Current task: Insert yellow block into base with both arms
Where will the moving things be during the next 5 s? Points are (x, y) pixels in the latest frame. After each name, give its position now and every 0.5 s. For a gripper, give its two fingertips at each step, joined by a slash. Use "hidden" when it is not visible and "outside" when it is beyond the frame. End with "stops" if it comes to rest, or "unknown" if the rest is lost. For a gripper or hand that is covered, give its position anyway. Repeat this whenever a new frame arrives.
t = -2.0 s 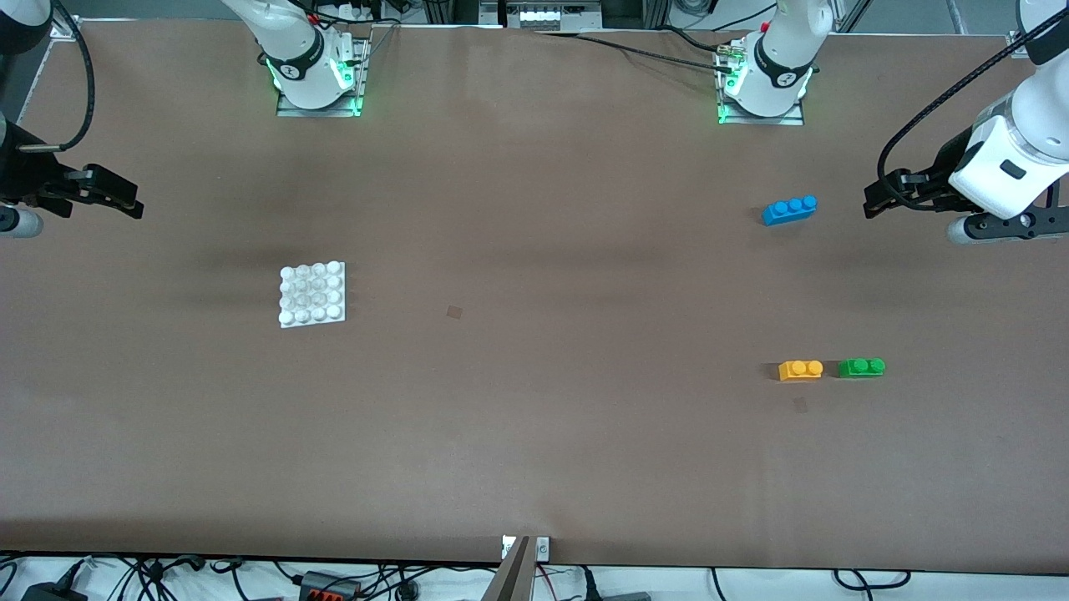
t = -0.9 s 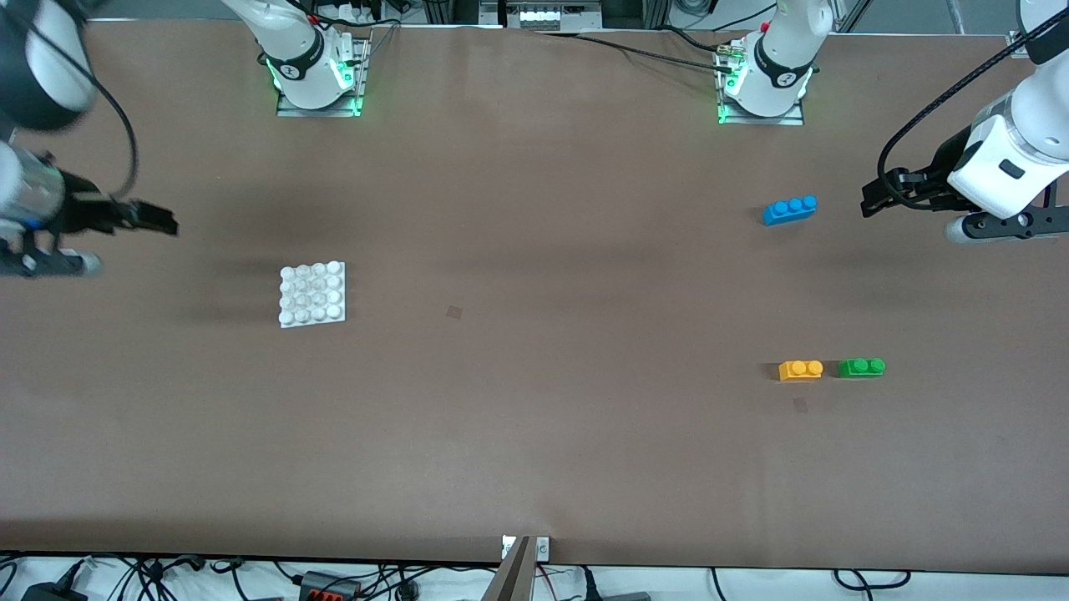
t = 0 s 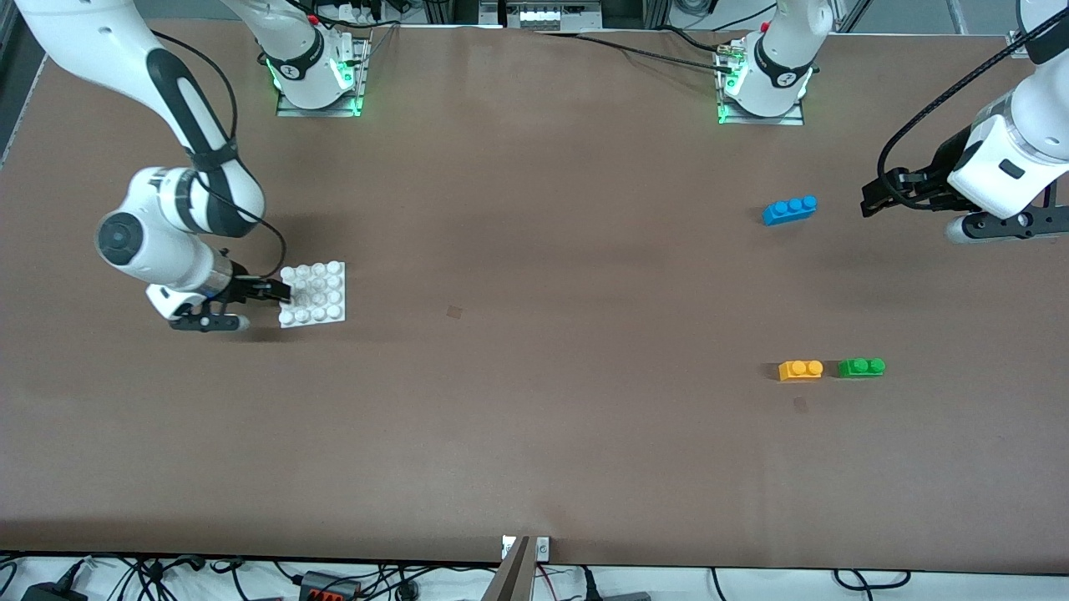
white studded base plate: (312, 294) (312, 294) (312, 294) (312, 294) (316, 294) (355, 295) (450, 299) (545, 302) (561, 298) (575, 294) (576, 294)
robot's left gripper: (865, 211)/(928, 205) (860, 205)/(923, 200) (846, 201)/(909, 198) (811, 184)/(874, 186) (843, 211)/(906, 210) (833, 270)/(890, 267) (833, 279)/(889, 276) (805, 314)/(856, 313) (791, 341)/(838, 341) (801, 363)/(849, 368) (788, 374)/(834, 376)
robot's right gripper: (246, 299)/(286, 299) (262, 306)/(303, 302) (262, 308)/(302, 301) (272, 308)/(306, 302) (280, 307)/(307, 303) (319, 306)/(345, 303) (424, 316)/(451, 315) (512, 311)/(538, 309) (544, 303)/(566, 300) (531, 308)/(574, 302) (383, 292)/(434, 297)

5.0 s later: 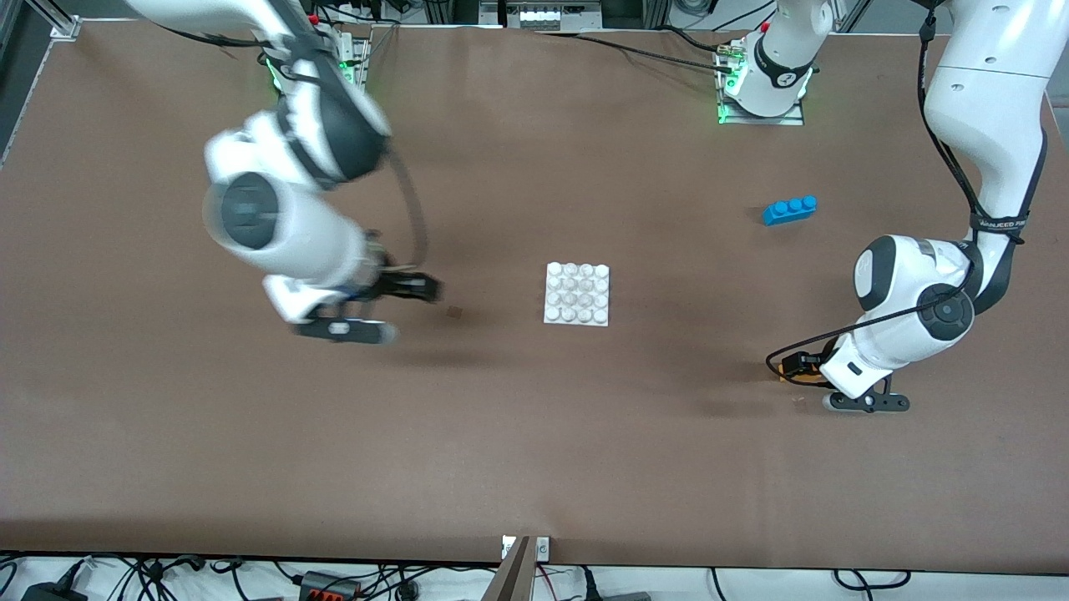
yellow block: (800, 369) (800, 369) (800, 369) (800, 369) (800, 369) (770, 349) (665, 307) (589, 276) (586, 277) stops
robot's left gripper: (788, 374)/(834, 376) (784, 372)/(829, 374) (782, 371)/(826, 372) (782, 371)/(821, 372) (785, 371)/(816, 372) (759, 353)/(793, 358) (647, 304)/(682, 308) (560, 278)/(593, 280) (566, 287)/(598, 288) (571, 285)/(603, 285) (564, 279)/(595, 280)
robot's right gripper: (377, 291)/(429, 297) (240, 275)/(296, 282) (133, 275)/(195, 275) (67, 233)/(127, 236) (59, 210)/(118, 215) (56, 210)/(118, 215) (71, 212)/(133, 216) (79, 216)/(139, 219) stops

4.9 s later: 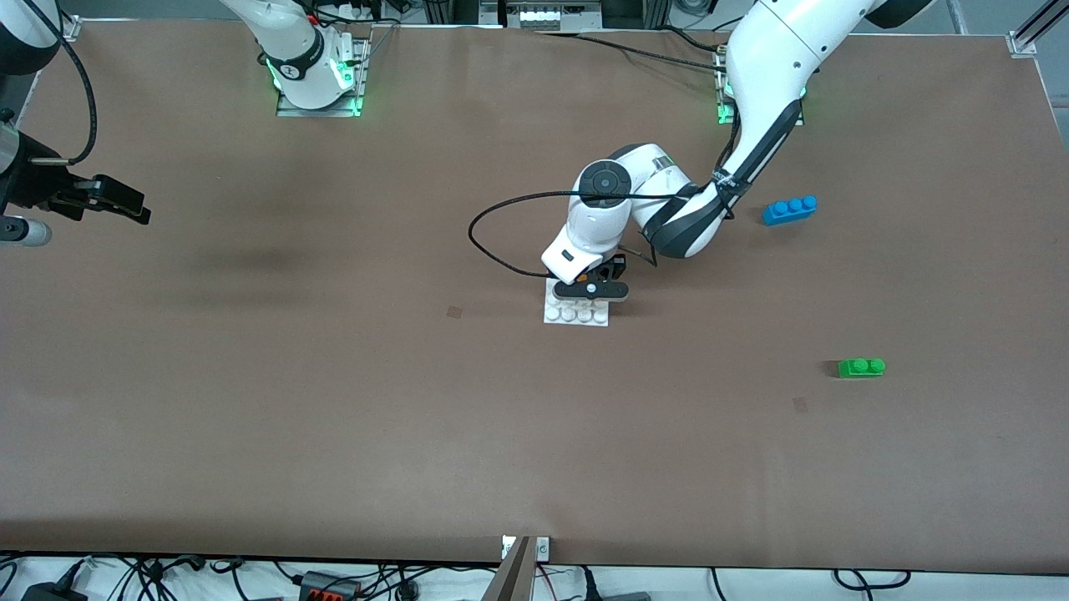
robot's left gripper: (565, 280)/(596, 281) (562, 277)/(593, 278) (561, 278)/(592, 279) (561, 278)/(592, 280) (561, 280)/(591, 282) (559, 283)/(601, 285) (593, 301)/(640, 303) (683, 326)/(737, 327) (835, 279)/(896, 282) (854, 234)/(923, 235) (825, 223)/(892, 224)
robot's right gripper: (84, 215)/(145, 218) (87, 216)/(147, 220) (87, 216)/(147, 220) (88, 217)/(148, 220) (88, 217)/(148, 220) (94, 219)/(154, 222) (95, 220)/(154, 222) (90, 219)/(150, 222) (66, 206)/(129, 209) stops

